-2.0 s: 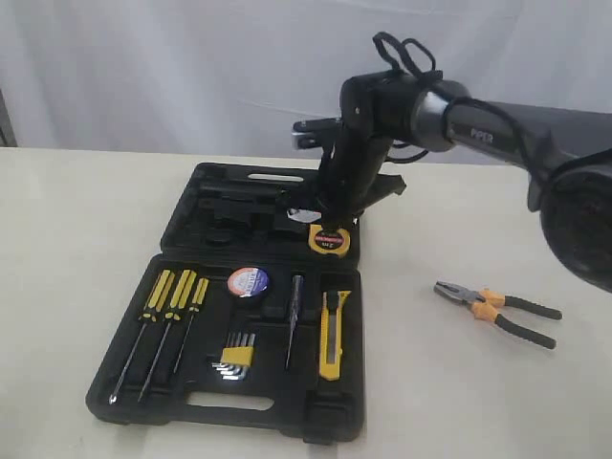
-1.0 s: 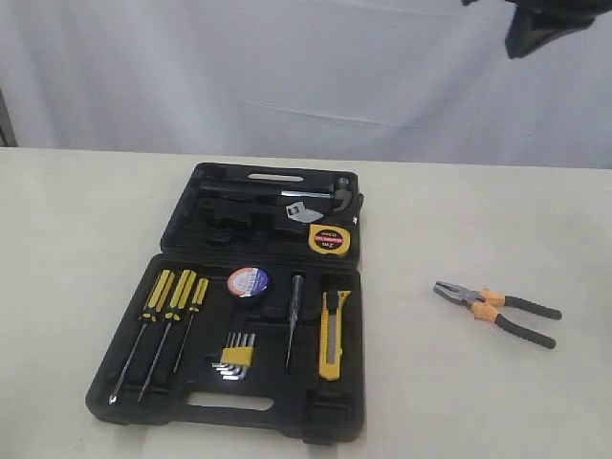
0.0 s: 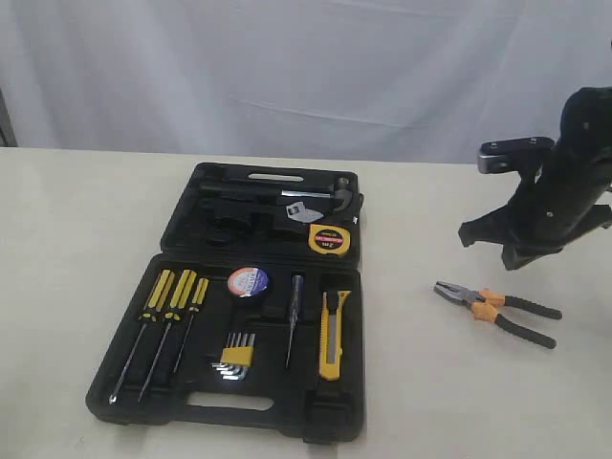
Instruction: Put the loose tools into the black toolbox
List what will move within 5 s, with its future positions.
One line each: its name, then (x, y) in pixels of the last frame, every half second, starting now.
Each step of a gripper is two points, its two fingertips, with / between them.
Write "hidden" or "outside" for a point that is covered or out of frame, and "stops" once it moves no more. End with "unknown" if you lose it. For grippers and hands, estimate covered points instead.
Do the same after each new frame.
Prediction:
orange and black pliers: (498, 311) (498, 311) (498, 311) (498, 311) (498, 311) (498, 311) (498, 311) (498, 311) (494, 316) (467, 323) (434, 313)
robot's right gripper: (511, 262)/(511, 262) (512, 239)/(512, 239) (506, 240)/(506, 240) (511, 251)/(511, 251) (496, 270)/(496, 270) (467, 284)/(469, 282) (453, 302)/(467, 276) (456, 312)/(469, 287) (459, 306)/(472, 293) (434, 300)/(456, 299) (408, 267)/(430, 277)

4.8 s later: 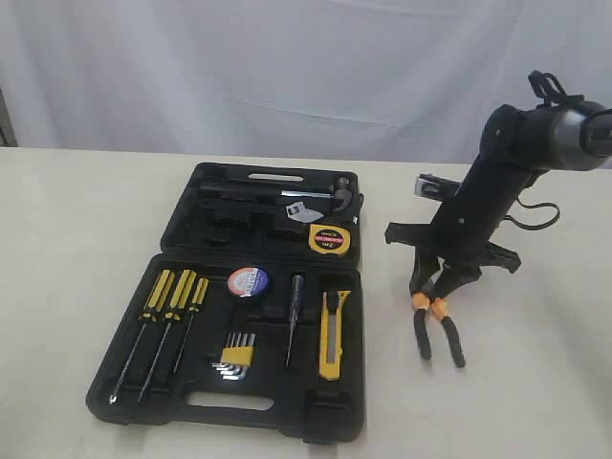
orange and black pliers: (436, 320) (431, 302) (427, 288) (427, 288) (428, 287) (429, 282) (427, 244) (320, 203) (276, 214) (231, 225) (200, 213)
robot's right gripper: (413, 290)/(436, 295) (408, 249)/(428, 263) (441, 266)/(460, 283) (442, 266)/(461, 283) (443, 266)/(461, 283) (444, 262)/(463, 278) (450, 227)/(463, 247) (353, 187)/(364, 210) (278, 185)/(285, 209) (261, 210)/(268, 233) (225, 188)/(228, 213)

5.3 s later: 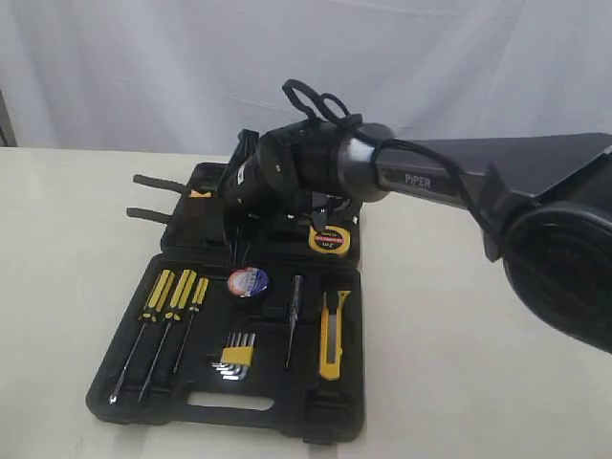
orange and black pliers: (187, 205) (204, 219) (219, 217) (222, 228) (228, 235) stops
robot's right gripper: (222, 198)/(219, 223) (239, 225)/(237, 248) (255, 206)/(254, 230) (253, 220)/(251, 243) (252, 202)/(247, 243) (268, 214)/(268, 215) (334, 231)/(335, 231) (350, 240)/(350, 240) (350, 224)/(351, 224) (349, 219)/(349, 219) (249, 210)/(249, 209)

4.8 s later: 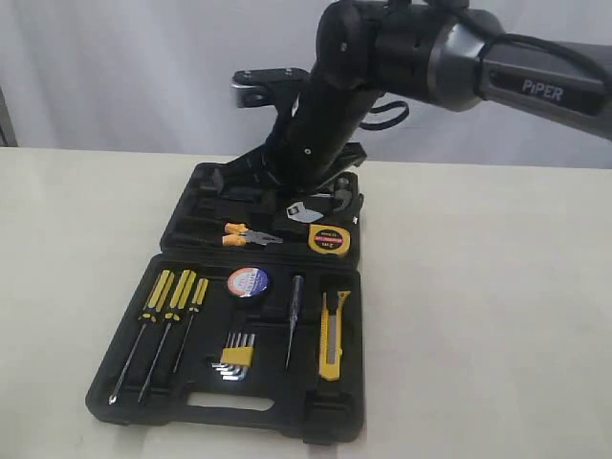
robot's right gripper: (270, 209)/(271, 209) (229, 215)/(229, 215) (216, 240)/(216, 240) (218, 214)/(218, 214) (231, 236)/(231, 236) (238, 218)/(238, 218) (239, 181)/(239, 181) (250, 87)/(250, 87) (196, 244)/(197, 243) (278, 390)/(279, 389) (218, 431)/(218, 431)

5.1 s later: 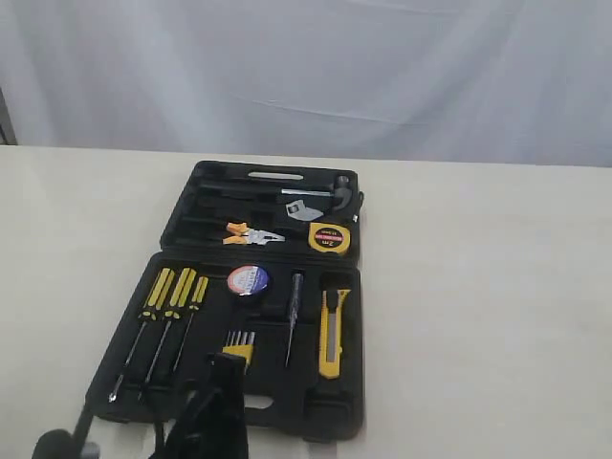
orange and black pliers: (230, 233) (230, 233) (230, 233) (230, 233) (230, 233) (230, 233) (230, 233) (230, 233) (231, 240) (228, 276) hidden
black toolbox: (239, 306) (239, 306) (239, 306) (239, 306) (239, 306) (239, 306) (239, 306) (239, 306) (238, 306) (234, 329) (238, 354)
robot's right gripper: (208, 453)/(208, 453) outside outside outside/(196, 428) outside/(216, 426) outside/(211, 420) (215, 435)/(241, 368) (227, 426)/(234, 399) (227, 417)/(232, 393) (222, 427)/(226, 400) (221, 376)/(223, 353)

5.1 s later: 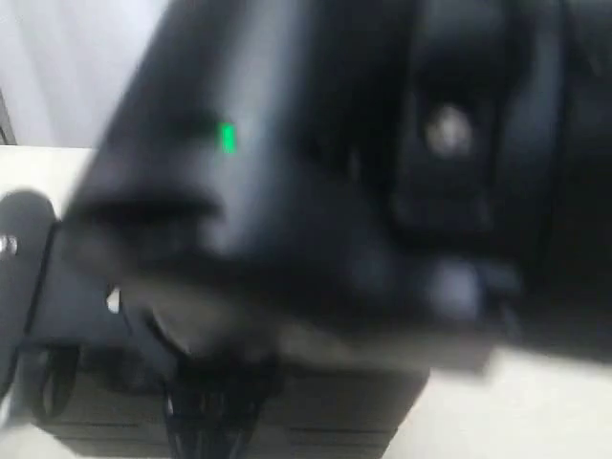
black toolbox: (239, 359) (260, 312) (263, 324) (265, 335) (267, 342) stops
robot's right gripper: (208, 354)/(210, 331) (276, 223)/(280, 208) (296, 274)/(315, 228) (314, 201)/(321, 191) (421, 106)/(421, 106) (401, 121)/(401, 121) (433, 129)/(433, 129) outside outside outside outside

